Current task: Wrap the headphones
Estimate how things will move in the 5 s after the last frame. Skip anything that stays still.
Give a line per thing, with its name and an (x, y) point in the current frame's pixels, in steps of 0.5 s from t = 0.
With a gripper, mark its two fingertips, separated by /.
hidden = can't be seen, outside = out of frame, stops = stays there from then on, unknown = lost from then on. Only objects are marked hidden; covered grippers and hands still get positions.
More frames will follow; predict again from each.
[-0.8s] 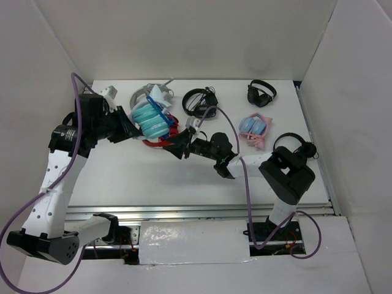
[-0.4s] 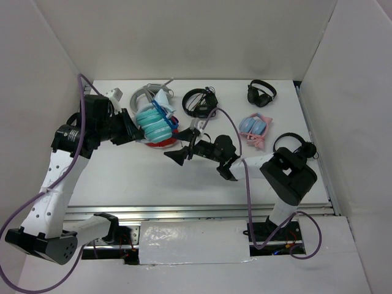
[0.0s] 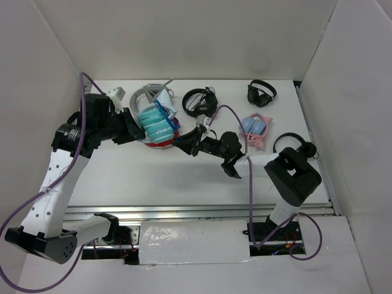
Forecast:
teal headphones with blue cable: (157, 119) (173, 139) (188, 158) (194, 168) (201, 174) (203, 167) (204, 157) (205, 150) (206, 149) (209, 148) (210, 148)
robot's left gripper: (142, 135)/(145, 135) (155, 148)/(158, 149) (168, 161)/(171, 163) (172, 170)/(174, 172) (179, 172)/(182, 174) (180, 167)/(183, 168) (183, 159)/(186, 160) (187, 156)/(190, 156) (188, 151)/(198, 153) (187, 145)/(204, 148) (187, 135)/(207, 138)
robot's right gripper: (172, 142)/(174, 138) (185, 130)/(186, 127) (198, 142)/(197, 138) (207, 154)/(206, 150) (215, 156)/(214, 152) (216, 149)/(216, 145) (218, 134)/(220, 131) (221, 130)/(224, 127) (219, 126)/(226, 120) (216, 124)/(227, 115) (223, 103)/(246, 98)

